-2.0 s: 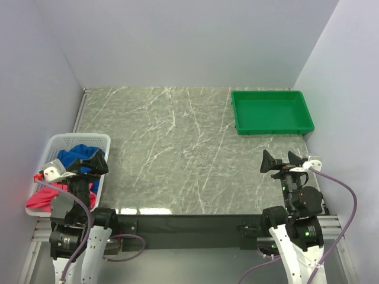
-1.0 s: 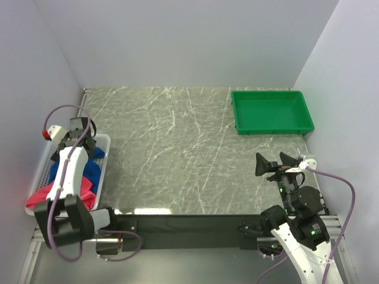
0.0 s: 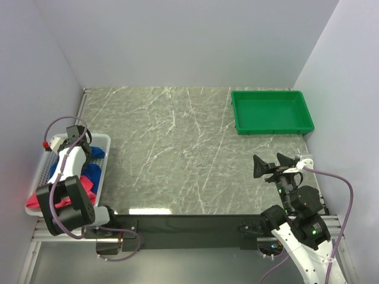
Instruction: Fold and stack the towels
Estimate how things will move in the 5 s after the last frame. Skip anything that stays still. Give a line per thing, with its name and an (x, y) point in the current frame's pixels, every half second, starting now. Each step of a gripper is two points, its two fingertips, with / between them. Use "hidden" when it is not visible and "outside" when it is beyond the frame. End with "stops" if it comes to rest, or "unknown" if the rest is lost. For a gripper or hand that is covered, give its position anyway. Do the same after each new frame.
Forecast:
blue towel: (77, 165) (78, 164) (79, 136) (135, 98) (151, 101) (153, 116) (152, 122) (150, 121) (151, 120) (155, 118) (159, 116)
robot's left gripper: (78, 171)/(81, 167) (64, 143)/(64, 143) (65, 93)/(65, 93) (124, 45)/(124, 45) (141, 126)/(141, 126) (130, 100)/(131, 100) (128, 102)/(146, 95) (138, 157)/(153, 148) (148, 159)/(159, 149) (159, 151)/(159, 151) (145, 128)/(145, 128)
robot's right gripper: (254, 154)/(275, 152) (254, 155)/(274, 152) (255, 155)/(276, 152) (263, 144)/(285, 142) (237, 148)/(254, 142) (195, 150)/(211, 146) (186, 144)/(200, 137) (183, 145)/(194, 138) (184, 145)/(191, 140) (186, 142)/(186, 142) (203, 120)/(203, 120)

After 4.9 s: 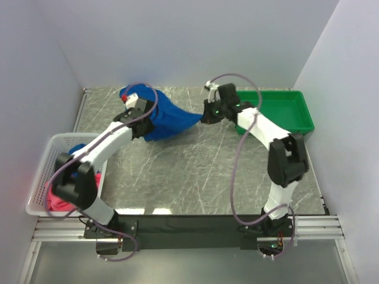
blue towel: (159, 114) (163, 128) (168, 143) (171, 152) (172, 160) stops
robot's left gripper: (148, 130)/(148, 130) (144, 171)/(145, 171) (141, 182)/(156, 176) (151, 164)/(159, 160) (151, 170)/(157, 167) (143, 176)/(154, 171) (152, 147)/(164, 143) (152, 153)/(164, 149) stops
robot's right gripper: (201, 122)/(201, 122) (217, 166)/(219, 166) (214, 178)/(223, 176) (196, 183)/(198, 182) (202, 195)/(205, 194) (200, 177)/(205, 175) (186, 138)/(192, 136) (182, 134)/(187, 134) (186, 135)/(190, 135) (187, 134)/(187, 134) (200, 125)/(204, 125)

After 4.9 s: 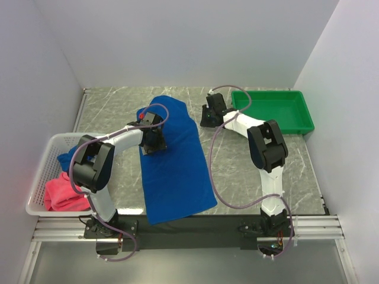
blue towel: (174, 162) (174, 162) (175, 164) (178, 176) (180, 182) (181, 183) (181, 183) (181, 183) (181, 184) (182, 192) (183, 196)
robot's left gripper: (153, 154)/(164, 151) (152, 141)/(165, 137) (150, 145)/(162, 142) (157, 172)/(167, 170) (159, 177)/(173, 174) (143, 141)/(156, 138) (142, 146)/(155, 144) (142, 151)/(153, 149) (146, 145)/(146, 145) (149, 186)/(156, 184) (150, 173)/(162, 169)
robot's right gripper: (200, 125)/(203, 125) (188, 127)/(193, 126) (188, 141)/(192, 140) (203, 172)/(208, 170) (205, 173)/(212, 170) (199, 135)/(207, 131) (193, 134)/(201, 131) (193, 134)/(195, 134) (197, 130)/(197, 130) (204, 169)/(207, 168) (201, 160)/(207, 157)

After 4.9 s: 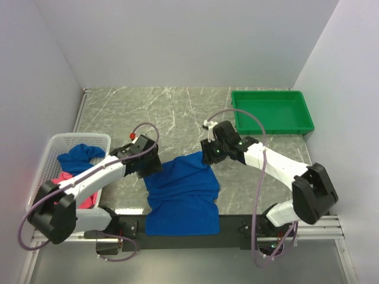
robot's right gripper: (202, 162)/(208, 159) (195, 159)/(201, 157) (194, 161)/(198, 160) (196, 161)/(200, 160) (196, 162)/(196, 162) (195, 156)/(196, 156) (193, 160)/(197, 158) (195, 160)/(198, 159) (194, 160)/(197, 159) (194, 161)/(194, 161) (189, 164)/(193, 162)

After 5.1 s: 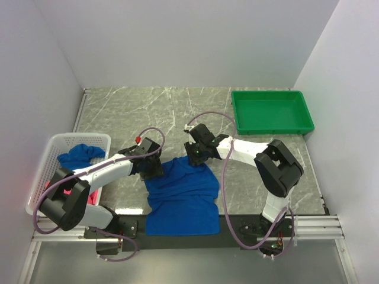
blue towel: (182, 197) (182, 197) (182, 197) (182, 197) (183, 187) (184, 189) (184, 189) (183, 188) (182, 179) (176, 148) (175, 136)
robot's left gripper: (153, 178)/(162, 175) (153, 178)/(163, 175) (153, 178)/(163, 176) (153, 179)/(163, 176) (152, 163)/(164, 158) (150, 162)/(161, 158) (161, 151)/(169, 147) (165, 150)/(168, 148) (156, 125)/(156, 125) (140, 79)/(140, 79) (139, 66)/(139, 66)
robot's right gripper: (189, 164)/(193, 162) (187, 166)/(190, 164) (184, 169)/(187, 167) (188, 164)/(188, 164) (200, 119)/(200, 119) (210, 141)/(210, 141) (207, 141)/(207, 141) (206, 141)/(206, 141) (202, 119)/(202, 119) (203, 79)/(203, 79) (204, 65)/(204, 65)

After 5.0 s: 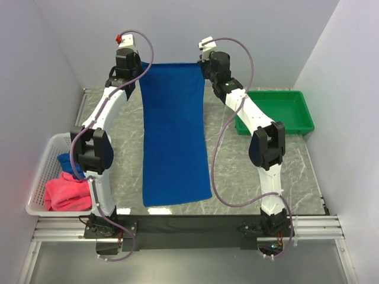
blue towel: (175, 135) (175, 143) (175, 152) (175, 161) (175, 164) stops
robot's left gripper: (139, 66)/(139, 66) (138, 79)/(138, 79) (138, 109)/(139, 109) (136, 125)/(136, 125) (135, 131)/(135, 131) (142, 172)/(142, 172) (142, 176)/(142, 176) (142, 176)/(142, 175) (142, 183)/(150, 174) (142, 169)/(150, 160) (153, 144)/(159, 140)
robot's right gripper: (204, 64)/(204, 64) (202, 83)/(202, 83) (205, 104)/(205, 104) (209, 125)/(209, 125) (211, 125)/(211, 125) (210, 161)/(210, 161) (208, 173)/(208, 173) (208, 174)/(208, 174) (203, 185)/(209, 183) (201, 169)/(208, 166) (193, 150)/(198, 149)

